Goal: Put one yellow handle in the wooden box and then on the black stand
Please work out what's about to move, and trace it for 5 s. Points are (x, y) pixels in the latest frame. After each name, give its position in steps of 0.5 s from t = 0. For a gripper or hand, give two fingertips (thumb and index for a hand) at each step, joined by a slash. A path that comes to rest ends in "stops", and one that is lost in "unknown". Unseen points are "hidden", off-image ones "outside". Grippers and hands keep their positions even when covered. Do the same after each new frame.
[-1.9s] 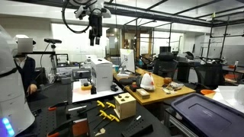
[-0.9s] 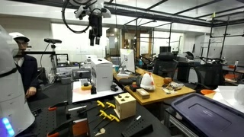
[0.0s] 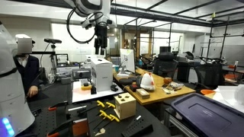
human hand on the right: (29, 93)/(30, 97) (29, 93)/(30, 97) (28, 93)/(29, 97) (28, 93)/(29, 97) (27, 93)/(29, 97) (28, 93)/(30, 97) (33, 91)/(37, 95) (37, 90)/(41, 94) stops
gripper: (103, 55)/(97, 54) (103, 72)/(99, 69) (106, 89)/(101, 84) (103, 102)/(100, 96) (105, 111)/(101, 104) (105, 116)/(102, 109) (104, 116)/(101, 109) (103, 116)/(100, 110) stops

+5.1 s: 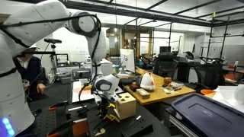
yellow T-handle hex key: (100, 115) (100, 115) (101, 115) (104, 114) (109, 107) (114, 100) (120, 93) (125, 86) (125, 88) (125, 89) (125, 90)
human hand on the left: (25, 83)/(28, 86) (25, 83)/(28, 86) (24, 81)/(27, 85) (21, 73)/(24, 76) (19, 69)/(22, 71) (21, 70)/(24, 73) (22, 71)/(26, 75) (24, 72)/(28, 76) (23, 72)/(27, 76) (23, 72)/(27, 76) (22, 72)/(25, 76)
gripper: (102, 118)/(99, 110) (101, 119)/(99, 113) (100, 117)/(100, 115) (104, 114)/(103, 113) (108, 104)/(108, 103) (114, 94)/(113, 93) (121, 89)/(121, 88) (127, 87)/(126, 87) (127, 89)/(126, 89) (128, 91)/(127, 90) (127, 91)/(126, 91)

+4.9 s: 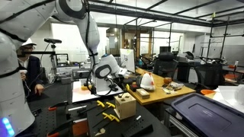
yellow T-handle hex key: (125, 90) (124, 91) (126, 95) stops
human hand on the left: (22, 72)/(26, 76) (21, 72)/(24, 76) (21, 71)/(24, 76) (21, 68)/(24, 71) (24, 66)/(28, 70) (27, 67)/(31, 72) (29, 71)/(33, 76) (28, 75)/(32, 79) (27, 78)/(30, 82) (26, 78)/(30, 81) (25, 77)/(29, 80)
gripper: (127, 91)/(127, 90) (126, 90)/(125, 90) (125, 91)/(123, 87) (125, 92)/(122, 87) (125, 87)/(123, 82) (125, 83)/(125, 78) (125, 83)/(128, 77) (129, 89)/(135, 84) (127, 94)/(135, 89) (126, 94)/(134, 90) (127, 95)/(132, 93)

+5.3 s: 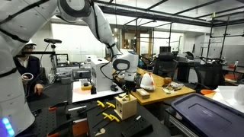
yellow T-handle hex key: (127, 96) (125, 95) (123, 94) (122, 95) stops
human hand on the left: (25, 76)/(28, 80) (22, 71)/(25, 75) (21, 69)/(23, 73) (22, 70)/(25, 74) (23, 71)/(27, 75) (24, 70)/(27, 75) (24, 70)/(28, 74) (27, 71)/(31, 75) (33, 74)/(37, 78) (36, 76)/(40, 79) (36, 77)/(40, 80)
gripper: (127, 94)/(130, 93) (126, 92)/(128, 92) (124, 91)/(125, 90) (122, 93)/(124, 91) (120, 93)/(121, 92) (118, 93)/(121, 90) (115, 94)/(120, 89) (115, 94)/(118, 90) (117, 92)/(117, 87) (120, 92)/(117, 88) (123, 96)/(119, 93)

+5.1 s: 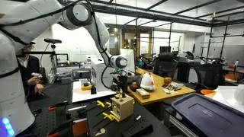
human hand on the left: (36, 77)/(40, 80) (37, 77)/(41, 80) (39, 76)/(44, 79) (39, 77)/(44, 80) (40, 79)/(45, 81) (39, 79)/(44, 82) (38, 80)/(43, 83) (37, 81)/(41, 84) (36, 81)/(40, 85) (36, 81)/(40, 85) (35, 77)/(40, 80)

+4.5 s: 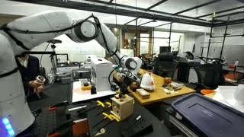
yellow T-handle hex key: (120, 96) (121, 95) (122, 92) (124, 91) (124, 86) (123, 81) (127, 80) (131, 82) (133, 84) (134, 88) (135, 92)
wooden shape-sorter box: (122, 107) (122, 107) (123, 106) (126, 104) stops
human hand on the left: (36, 81)/(40, 85) (35, 77)/(40, 80) (34, 75)/(39, 78) (30, 71)/(35, 74) (26, 66)/(31, 70) (23, 64)/(28, 68) (20, 64)/(22, 68) outside outside outside outside
gripper: (120, 97)/(120, 97) (120, 97)/(119, 97) (121, 93)/(121, 93) (125, 91)/(125, 91) (124, 88)/(124, 87) (123, 83)/(122, 82) (127, 79)/(126, 78) (131, 80)/(131, 79) (134, 83)/(135, 82) (135, 88)/(135, 87) (135, 93)/(136, 92)

